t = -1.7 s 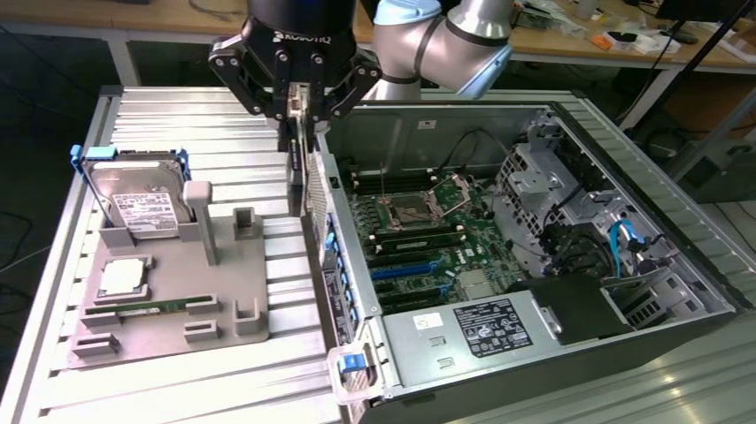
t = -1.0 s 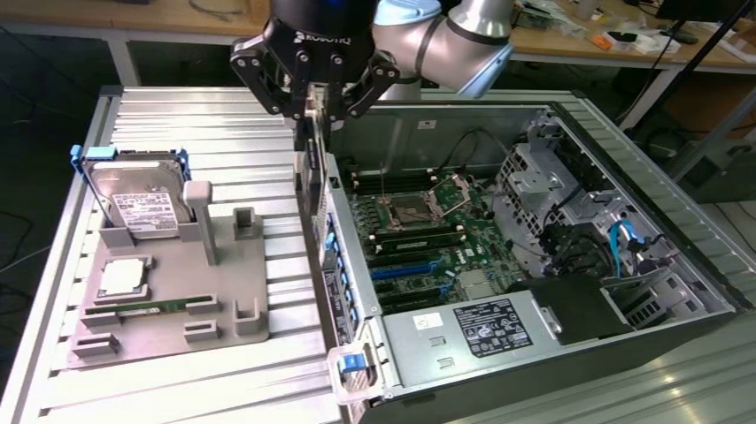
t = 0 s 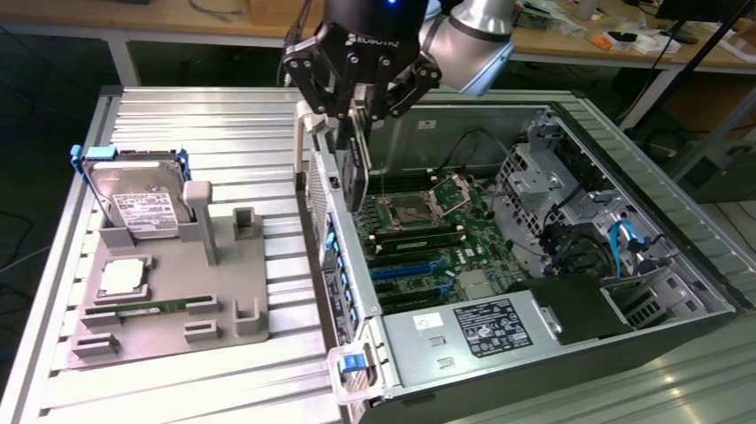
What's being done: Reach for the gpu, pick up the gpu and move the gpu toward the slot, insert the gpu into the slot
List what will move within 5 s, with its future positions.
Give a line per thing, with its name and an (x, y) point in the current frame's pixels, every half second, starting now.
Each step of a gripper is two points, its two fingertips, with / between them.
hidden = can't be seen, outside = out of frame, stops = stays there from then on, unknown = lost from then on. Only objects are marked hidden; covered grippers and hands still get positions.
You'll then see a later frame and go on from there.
graphics card: (356, 147) (374, 146) (391, 146) (407, 145) (423, 145) (436, 144) (448, 144) (460, 143) (471, 142) (482, 141) (492, 140)
gripper: (359, 142)/(341, 142) (379, 141)/(362, 141) (394, 140)/(378, 140) (408, 140)/(392, 140) (424, 139)/(409, 139) (439, 138)/(424, 139) (451, 137)/(436, 138) (464, 137)/(450, 138) (479, 136)/(465, 137) (495, 135)/(481, 136) (501, 135)/(488, 136)

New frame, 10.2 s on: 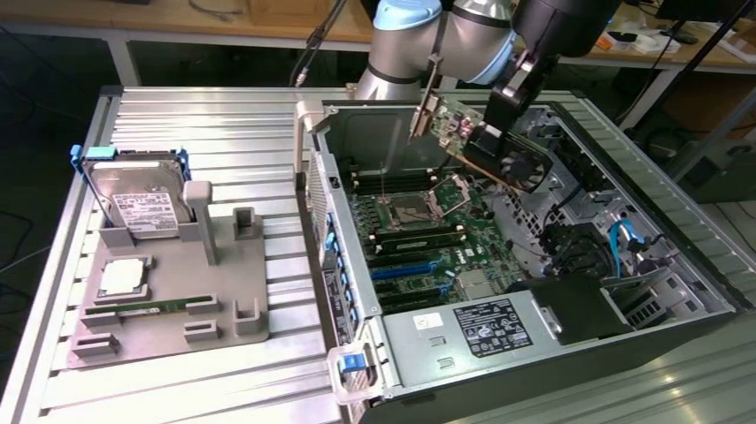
graphics card: (483, 143) (481, 143) (480, 145) (478, 146) (478, 148) (478, 151) (477, 156) (474, 165) (471, 173) (468, 181) (465, 188)
gripper: (495, 136)/(489, 143) (494, 138)/(489, 146) (493, 139)/(490, 147) (491, 139)/(491, 149) (490, 140)/(491, 150) (490, 142)/(492, 152) (489, 148)/(492, 159) (488, 158)/(491, 169) (485, 164)/(490, 175) (483, 170)/(488, 181) (477, 177)/(483, 188)

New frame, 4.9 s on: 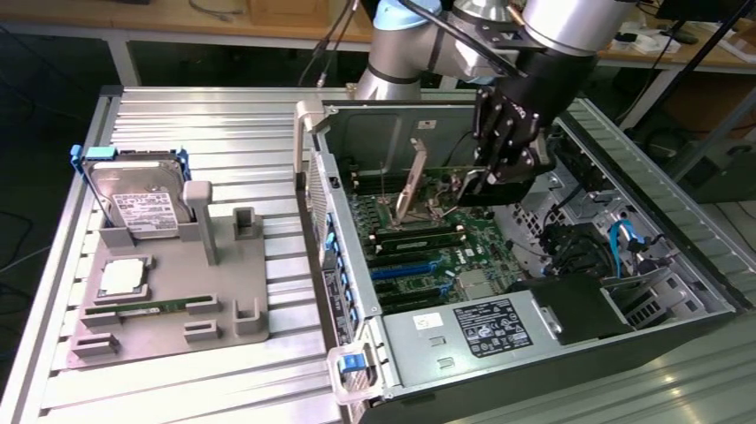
graphics card: (465, 187) (463, 193) (460, 198) (458, 203) (455, 209) (450, 213) (444, 216) (438, 220) (433, 224) (429, 228) (425, 233)
gripper: (479, 176)/(484, 187) (474, 181)/(480, 192) (470, 184)/(476, 196) (470, 193)/(476, 204) (469, 201)/(475, 212) (467, 207)/(473, 218) (459, 211)/(464, 223) (452, 214)/(457, 226) (446, 218)/(452, 229) (444, 223)/(449, 234) (439, 227)/(444, 239)

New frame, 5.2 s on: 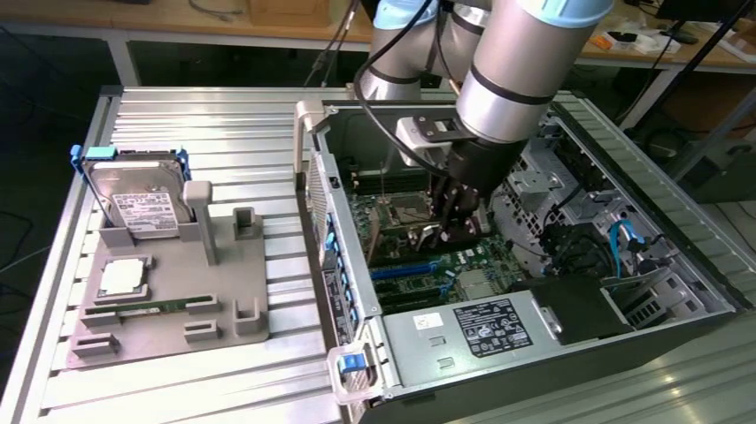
graphics card: (423, 234) (421, 237) (419, 240) (417, 242) (416, 244) (416, 244) (414, 245) (411, 246) (409, 247) stops
gripper: (435, 229)/(440, 240) (430, 233)/(435, 244) (428, 238)/(432, 249) (427, 238)/(432, 250) (427, 239)/(432, 250) (427, 239)/(432, 250) (427, 239)/(431, 250) (422, 240)/(426, 252) (421, 241)/(425, 252) stops

